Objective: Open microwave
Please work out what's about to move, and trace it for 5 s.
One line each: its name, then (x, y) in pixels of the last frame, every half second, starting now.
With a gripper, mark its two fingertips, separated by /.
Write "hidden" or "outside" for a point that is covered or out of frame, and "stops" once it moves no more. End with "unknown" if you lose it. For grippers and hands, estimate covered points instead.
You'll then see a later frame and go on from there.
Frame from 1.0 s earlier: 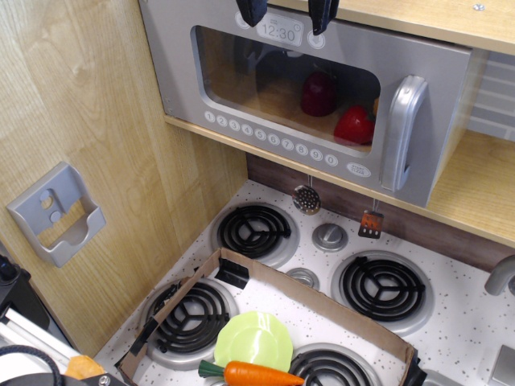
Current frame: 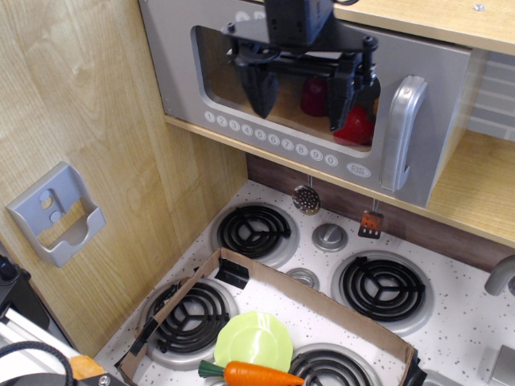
gray microwave door: (296, 91) (296, 91) (296, 91) (296, 91) (296, 91) (286, 103) (282, 107) stops
black robot gripper: (263, 117)/(336, 131) (309, 130)/(382, 147) (355, 142)/(429, 162) (366, 126)/(436, 146) (375, 138)/(410, 148) (347, 167)/(383, 176) (351, 211)/(414, 214) (410, 227)/(465, 239) (470, 243)/(513, 264) (485, 191)/(513, 216) (420, 173)/(484, 202)

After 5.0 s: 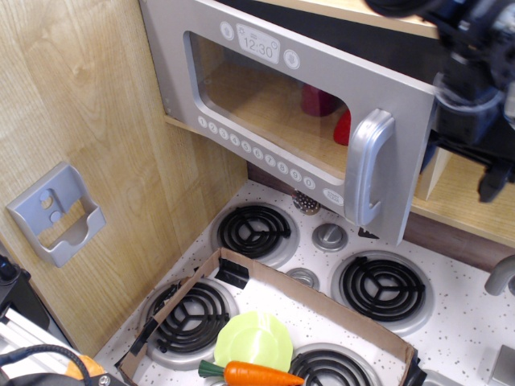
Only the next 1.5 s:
gray microwave door: (282, 106) (259, 122) (206, 153) (145, 165)
black robot gripper: (420, 173)/(484, 202) (379, 196)/(443, 228) (282, 244)/(355, 264) (205, 266)/(274, 282)

